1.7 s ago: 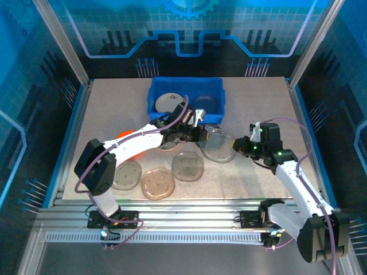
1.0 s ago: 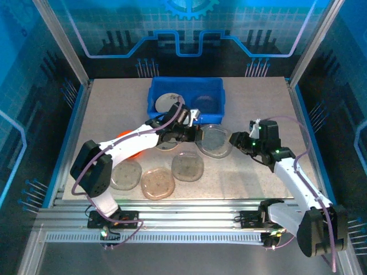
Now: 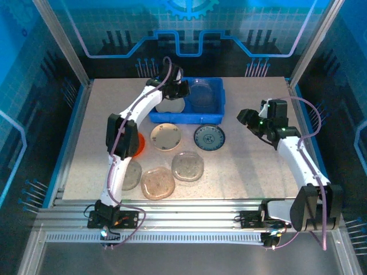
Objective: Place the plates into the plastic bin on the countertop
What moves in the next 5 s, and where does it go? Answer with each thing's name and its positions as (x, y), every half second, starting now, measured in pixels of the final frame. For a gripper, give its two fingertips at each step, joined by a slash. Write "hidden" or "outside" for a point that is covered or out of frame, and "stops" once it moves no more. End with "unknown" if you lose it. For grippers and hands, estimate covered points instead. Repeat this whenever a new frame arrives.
clear plastic plate: (201, 93) (203, 99) (204, 104) stops
robot's left gripper: (187, 93)/(187, 93) (189, 99)/(190, 99) (189, 101)/(194, 99) (188, 101)/(196, 99) (188, 97)/(197, 96) (190, 134)/(200, 135) (192, 136)/(201, 136) stops
robot's right gripper: (239, 116)/(246, 123) (236, 115)/(243, 122) (234, 117)/(241, 123) (235, 119)/(241, 125) (230, 132)/(236, 137) (226, 140)/(231, 144) (222, 143)/(225, 146) (222, 142)/(225, 145) (219, 141)/(222, 144) (219, 142)/(220, 142) (228, 140)/(228, 140)

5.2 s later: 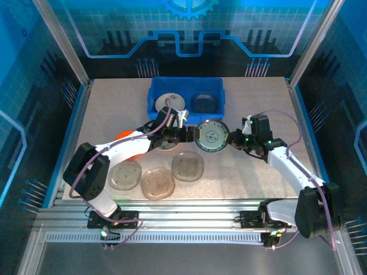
blue patterned plate: (212, 136) (208, 126) (205, 117) (194, 108) (180, 98) (173, 97) (172, 100) (170, 104) stops
robot's left gripper: (190, 135)/(200, 135) (195, 133)/(195, 133) (186, 132)/(194, 129) (164, 128)/(176, 124) (155, 129)/(167, 123) (154, 132)/(165, 126) (155, 135)/(166, 128) (155, 135)/(166, 128) (155, 136)/(166, 130) (156, 137)/(168, 131) (159, 140)/(172, 135)
robot's right gripper: (227, 139)/(227, 139) (221, 137)/(222, 138) (218, 128)/(219, 128) (209, 100)/(209, 100) (191, 90)/(191, 91) (184, 101)/(184, 102) (183, 103)/(183, 103) (180, 103)/(184, 105) (180, 96)/(188, 99) (189, 99)/(196, 101) (200, 124)/(208, 125)

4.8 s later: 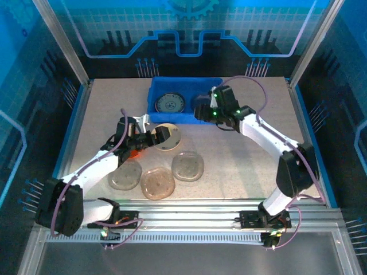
clear plastic plate: (188, 166) (188, 166) (188, 166) (188, 166) (188, 166) (188, 166) (191, 162) (194, 156) (197, 152) (199, 146) (204, 129)
robot's left gripper: (158, 138)/(170, 133) (161, 143)/(175, 140) (164, 147)/(178, 145) (165, 149)/(179, 147) (166, 150)/(180, 147) (166, 151)/(180, 149) (166, 151)/(180, 149) (174, 149)/(184, 149) (182, 147)/(183, 147) (184, 143)/(184, 143) (189, 127)/(189, 127)
robot's right gripper: (196, 114)/(204, 115) (208, 137)/(215, 138) (207, 159)/(215, 160) (203, 165)/(209, 167) (200, 168)/(205, 169) (201, 169)/(204, 169) (203, 166)/(204, 166) (211, 157)/(212, 157) (212, 156)/(212, 156) (211, 150)/(219, 154) (230, 140)/(237, 146)

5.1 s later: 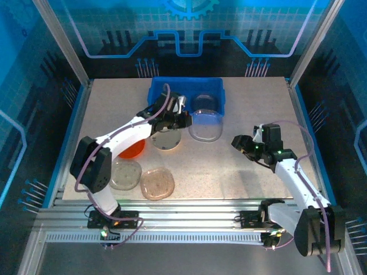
clear plastic plate: (205, 125) (205, 113) (205, 100) (204, 103) stops
robot's left gripper: (191, 121)/(191, 121) (190, 97)/(190, 97) (189, 92)/(189, 92) (191, 99)/(191, 99) (187, 99)/(195, 96) (186, 97)/(197, 95) (182, 110)/(198, 109) (160, 139)/(177, 139) (153, 154)/(170, 153) (151, 161)/(167, 158) (150, 163)/(166, 160)
robot's right gripper: (232, 143)/(240, 149) (238, 143)/(245, 150) (238, 142)/(244, 150) (237, 142)/(244, 149) (236, 142)/(243, 150) (229, 144)/(237, 150) (209, 152)/(219, 153) (196, 161)/(203, 160) (186, 168)/(190, 167) (174, 171)/(178, 171) (170, 175)/(174, 175)

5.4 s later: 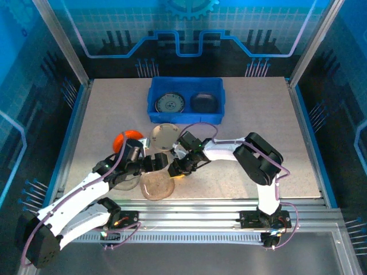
amber translucent plate: (157, 183) (158, 184) (160, 184) (163, 182) (174, 171) (186, 161) (187, 156) (188, 148) (192, 125) (199, 98) (205, 85)
robot's left gripper: (150, 163)/(166, 160) (151, 163)/(166, 160) (151, 163)/(167, 160) (151, 163)/(167, 160) (155, 153)/(172, 151) (162, 152)/(174, 150) (172, 151)/(173, 151) (172, 143)/(173, 143) (175, 128)/(175, 128) (181, 90)/(181, 90) (190, 82)/(190, 82)
robot's right gripper: (170, 177)/(174, 177) (169, 178)/(173, 178) (170, 178)/(173, 178) (176, 178)/(176, 178) (190, 167)/(190, 167) (202, 159)/(203, 159) (203, 156)/(203, 156) (206, 146)/(213, 149) (225, 151)/(231, 155) (226, 148)/(232, 153) (226, 146)/(232, 151)

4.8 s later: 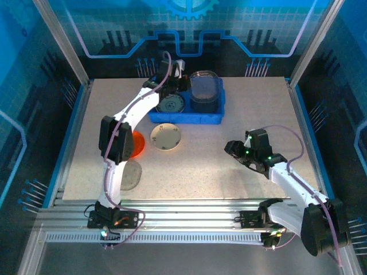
amber translucent plate: (204, 87) (204, 91) (203, 98) (204, 101) stops
robot's left gripper: (189, 83)/(189, 83) (188, 89)/(188, 89) (189, 95)/(189, 95) (188, 94)/(194, 92) (185, 94)/(193, 92) (177, 108)/(186, 106) (163, 125)/(173, 125) (159, 144)/(168, 142) (159, 148)/(167, 145) stops
robot's right gripper: (226, 148)/(232, 153) (226, 145)/(232, 150) (226, 145)/(232, 150) (225, 145)/(232, 150) (225, 145)/(231, 150) (214, 143)/(220, 146) (195, 141)/(201, 143) (183, 139)/(188, 141) (180, 140)/(184, 143) (178, 140)/(182, 142) (177, 140)/(180, 141)

